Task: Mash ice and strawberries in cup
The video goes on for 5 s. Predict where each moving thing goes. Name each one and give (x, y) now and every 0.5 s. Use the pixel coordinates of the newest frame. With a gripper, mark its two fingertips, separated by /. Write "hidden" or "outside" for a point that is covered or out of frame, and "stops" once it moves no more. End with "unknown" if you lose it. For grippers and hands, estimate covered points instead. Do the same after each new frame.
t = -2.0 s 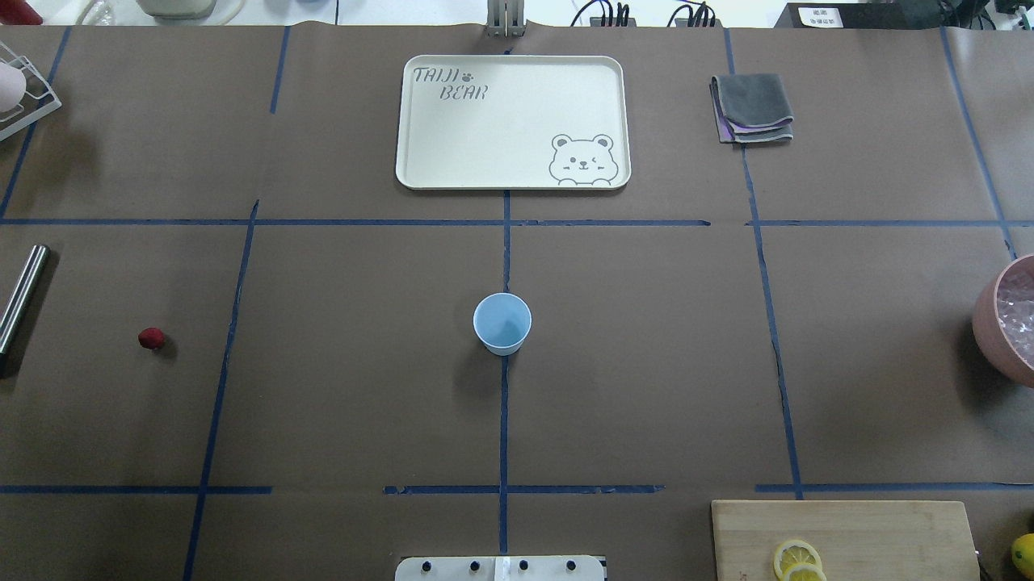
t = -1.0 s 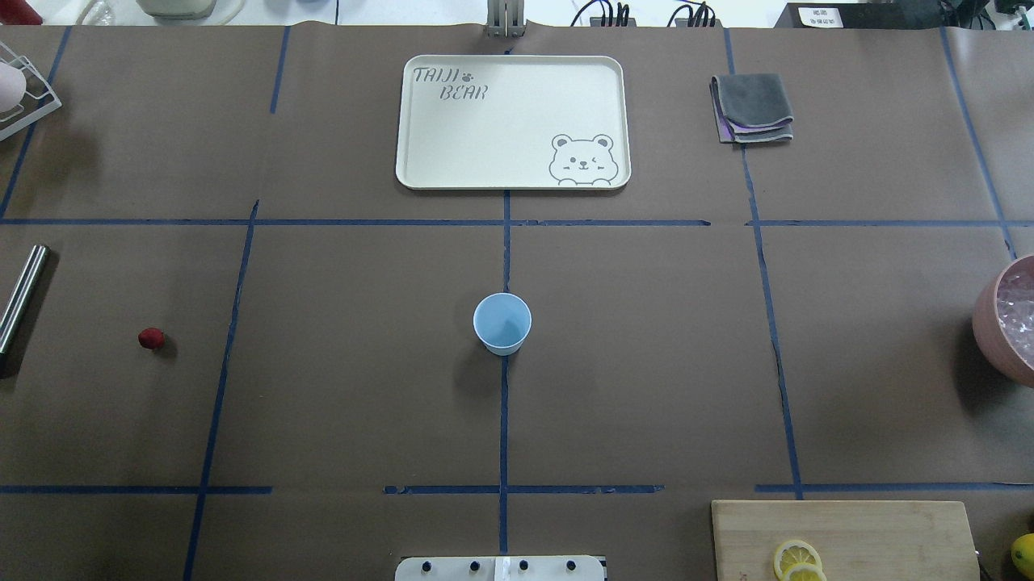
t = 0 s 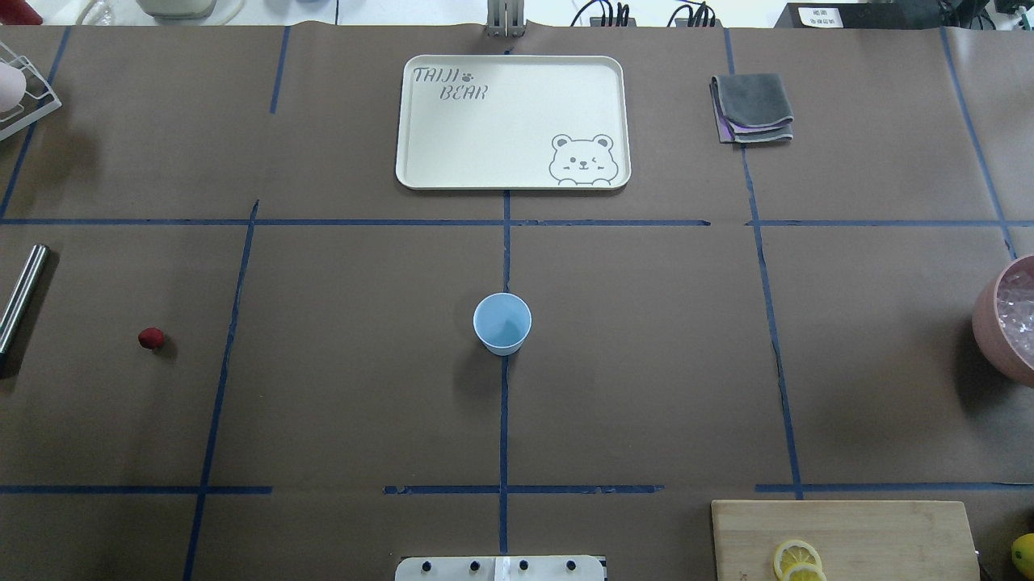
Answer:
clear ice cube: hidden hidden hidden hidden hidden hidden hidden hidden (952, 195) (770, 202) (646, 228)
robot's right gripper: outside outside (1026, 309)/outside (1023, 316)/outside (1026, 322)/outside (1032, 326)/outside outside (1032, 276)/outside (968, 201)/(984, 194) (746, 204)/(766, 201) (553, 261)/(573, 261)

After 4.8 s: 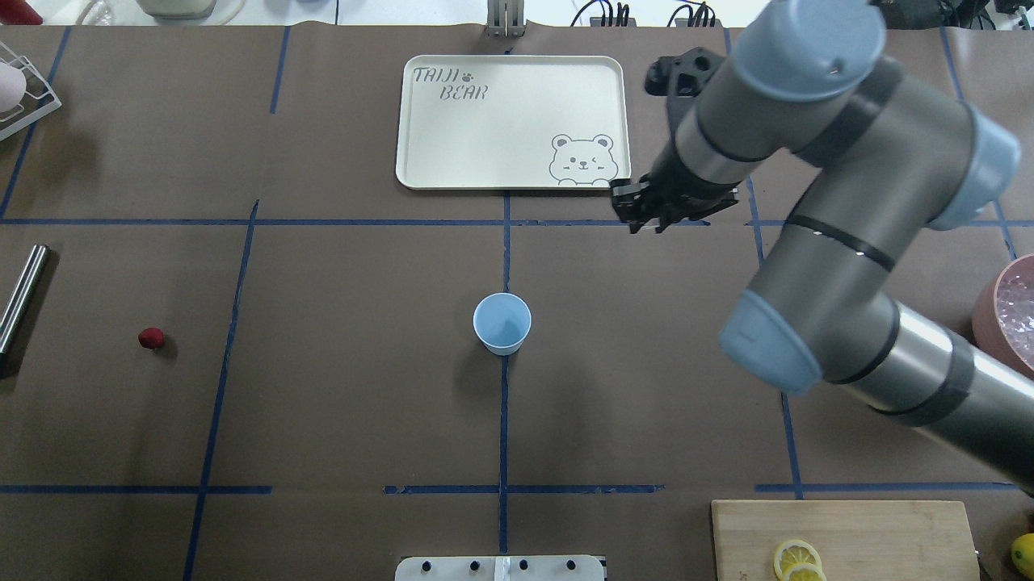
clear ice cube: (646, 228) hidden hidden hidden (502, 337) stops
robot's right gripper: (626, 232)/(646, 231) (496, 295)/(516, 295) (487, 323)/(507, 322) (466, 324)/(533, 321) (547, 292)/(615, 284) (754, 274)/(817, 249) (972, 287)/(1017, 251) outside outside outside outside

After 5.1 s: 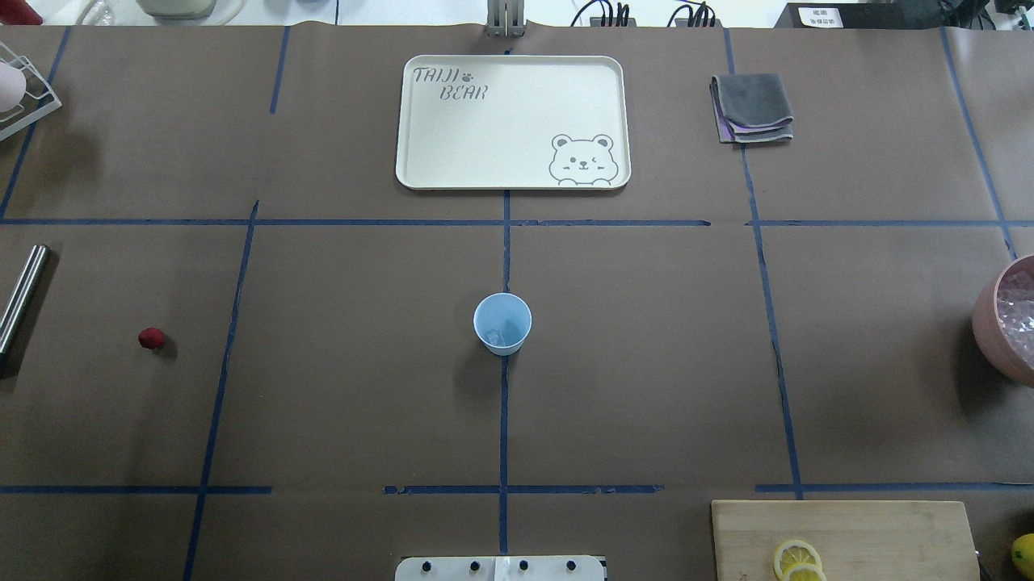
clear ice cube: hidden hidden hidden hidden hidden hidden (664, 255) (623, 275) (572, 299) (521, 323) (508, 332)
robot's right gripper: outside outside outside outside (1019, 280)/(1030, 272) (896, 218)/(911, 215) (687, 248)/(703, 246) (517, 293)/(534, 292) (477, 309)/(494, 309) (480, 312)/(507, 311) (460, 306)/(527, 303)

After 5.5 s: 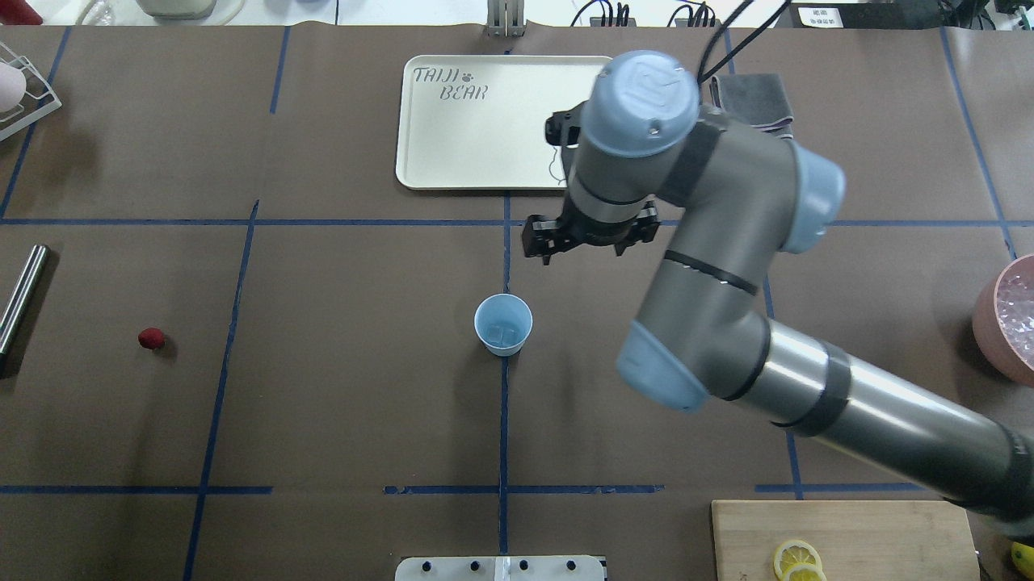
robot's right gripper: (548, 261)/(614, 252) (773, 244)/(833, 219) (978, 260)/(1028, 226) outside outside outside outside outside outside stops

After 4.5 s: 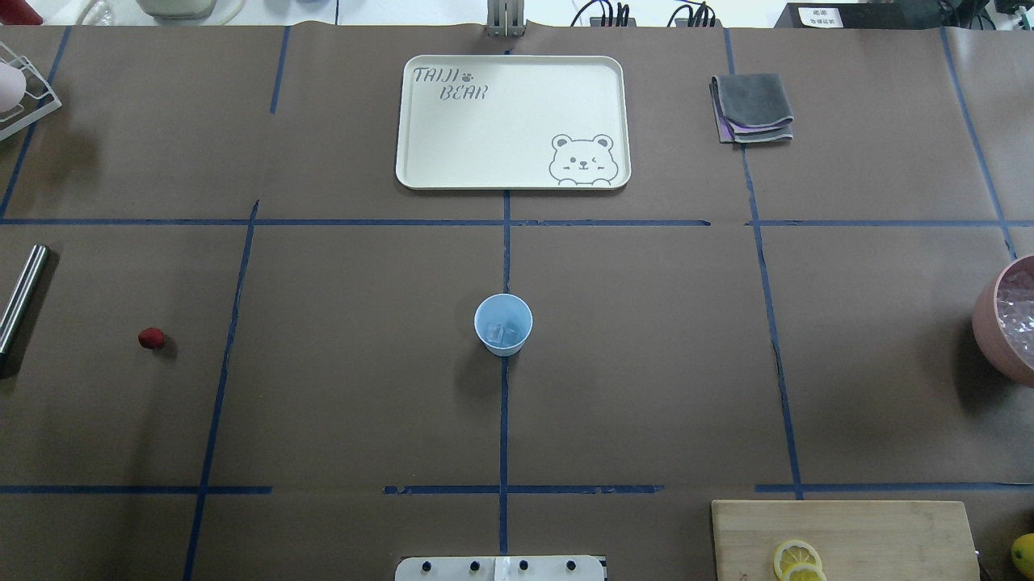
clear ice cube: hidden hidden hidden hidden hidden (853, 190) (652, 233) (527, 276) hidden (506, 331) (506, 331)
robot's right gripper: outside outside outside outside (1016, 219)/(1030, 212) (839, 186)/(854, 183) (637, 230)/(653, 229) (506, 292)/(522, 292) (493, 325)/(508, 325) (478, 322)/(522, 322) (490, 263)/(558, 263)

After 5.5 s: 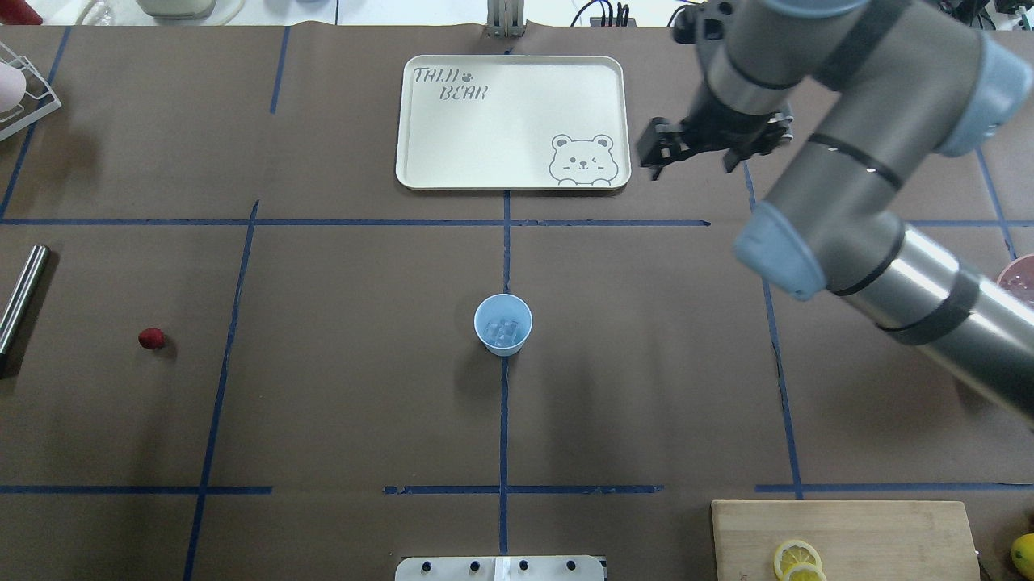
red strawberry: (152, 337) (152, 337) (152, 337) (152, 337) (152, 337) (152, 337) (152, 337) (152, 337) (159, 333) (176, 322) (193, 311)
robot's left gripper: outside outside outside outside outside (24, 263)/(83, 271) (90, 303)/(147, 309) (117, 323)/(173, 330) (141, 335)/(170, 340) (149, 333)/(168, 336) (180, 313)/(201, 315)
robot's right gripper: (643, 180)/(710, 174) (878, 184)/(937, 164) outside outside outside stops

